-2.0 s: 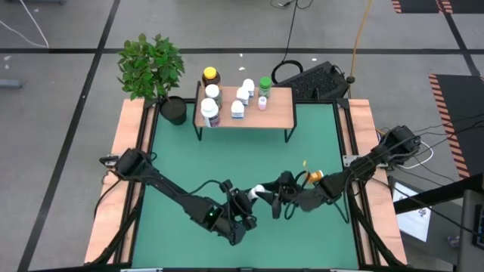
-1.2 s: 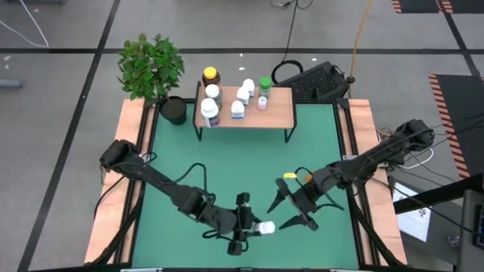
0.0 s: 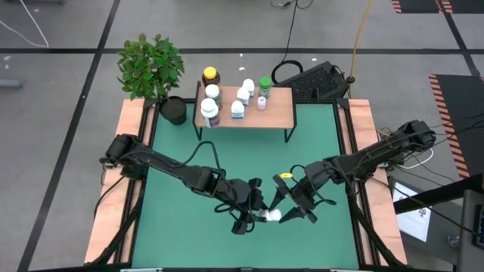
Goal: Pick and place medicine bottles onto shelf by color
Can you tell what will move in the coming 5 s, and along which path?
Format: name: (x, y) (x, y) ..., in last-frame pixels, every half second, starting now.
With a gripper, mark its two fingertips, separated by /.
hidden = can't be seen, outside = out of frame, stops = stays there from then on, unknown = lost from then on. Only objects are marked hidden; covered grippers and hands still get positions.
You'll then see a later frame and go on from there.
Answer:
small white medicine bottle: (270, 215) (269, 212) (263, 183) (264, 132) (261, 113) stops
orange pill bottle with white cap: hidden hidden (314, 178) (314, 178) (314, 178) (314, 178) (314, 178) hidden hidden (310, 184) (296, 193)
robot's left gripper: (269, 212)/(267, 220) (268, 210)/(266, 218) (258, 184)/(259, 200) (246, 163)/(251, 176) (242, 159)/(247, 172) (240, 159)/(246, 172) (241, 159)/(247, 171) (245, 165)/(250, 178) stops
robot's right gripper: (279, 222)/(269, 211) (276, 219)/(270, 212) (264, 194)/(261, 186) (266, 122)/(268, 115) (258, 114)/(261, 108) (260, 113)/(265, 103) (298, 151)/(302, 140) (318, 181)/(319, 170) (311, 184)/(311, 173) (309, 185)/(310, 176) (289, 190)/(292, 184)

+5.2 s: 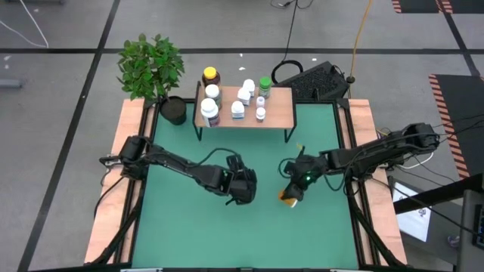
orange pill bottle with white cap: (287, 199) (286, 203) (282, 204) (281, 203) (281, 202) (280, 194) (279, 187) (257, 174) (240, 166) (244, 172) (244, 174)
robot's left gripper: (246, 167)/(249, 180) (275, 196)/(272, 210) (280, 196)/(275, 213) (279, 197)/(276, 208) (279, 195)/(277, 205) (275, 189)/(276, 199) (277, 181)/(278, 190) (263, 157)/(266, 165) (235, 161)/(232, 171) (242, 166)/(239, 176) (243, 167)/(239, 177)
robot's right gripper: (281, 197)/(283, 193) (282, 204)/(279, 198) (279, 206)/(275, 200) (277, 207)/(273, 201) (281, 208)/(272, 197) (293, 189)/(284, 173) (293, 178)/(289, 161) (291, 175)/(290, 158) (286, 187)/(286, 170) (258, 181)/(260, 164) (250, 184)/(250, 168)

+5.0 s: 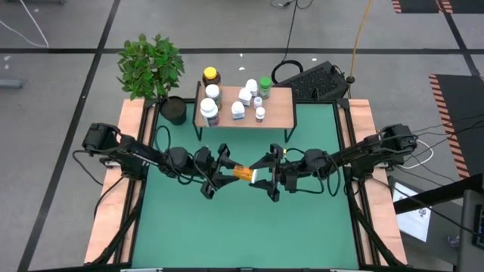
orange pill bottle with white cap: (244, 174) (244, 176) (258, 155) (272, 133) (284, 110) (284, 103) stops
robot's left gripper: (243, 167)/(239, 177) (245, 170)/(241, 181) (248, 163)/(246, 181) (246, 157)/(248, 175) (245, 156)/(249, 173) (245, 155)/(249, 172) (245, 156)/(248, 173) (241, 155)/(244, 172) (230, 164)/(230, 173) (214, 168)/(213, 169) (205, 169)/(205, 169)
robot's right gripper: (250, 184)/(250, 168) (249, 182)/(250, 170) (248, 176)/(248, 163) (271, 146)/(273, 134) (283, 112)/(288, 102) (280, 104)/(285, 96) (277, 108)/(282, 99) (276, 110)/(283, 96) (287, 127)/(291, 110) (289, 164)/(287, 146) (288, 177)/(286, 159)

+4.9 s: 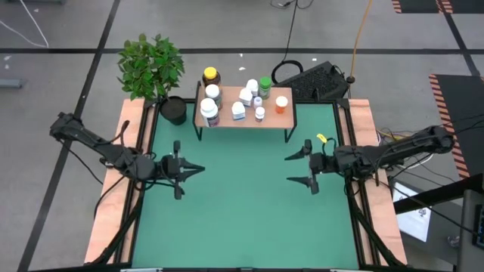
robot's left gripper: (206, 169)/(206, 169) (203, 172)/(203, 172) (196, 164)/(196, 164) (194, 164)/(194, 164) (194, 161)/(194, 161) (188, 161)/(188, 161) (185, 151)/(185, 152) (185, 154)/(185, 154) (190, 155)/(190, 155) stops
robot's right gripper: (287, 176)/(285, 158) (296, 172)/(294, 156) (301, 160)/(301, 159) (302, 163)/(302, 163) (305, 168)/(305, 168) (304, 168)/(304, 168) (303, 160)/(303, 160) (305, 163)/(305, 163) (304, 163)/(304, 163) (304, 163)/(304, 163) (302, 159)/(302, 159)

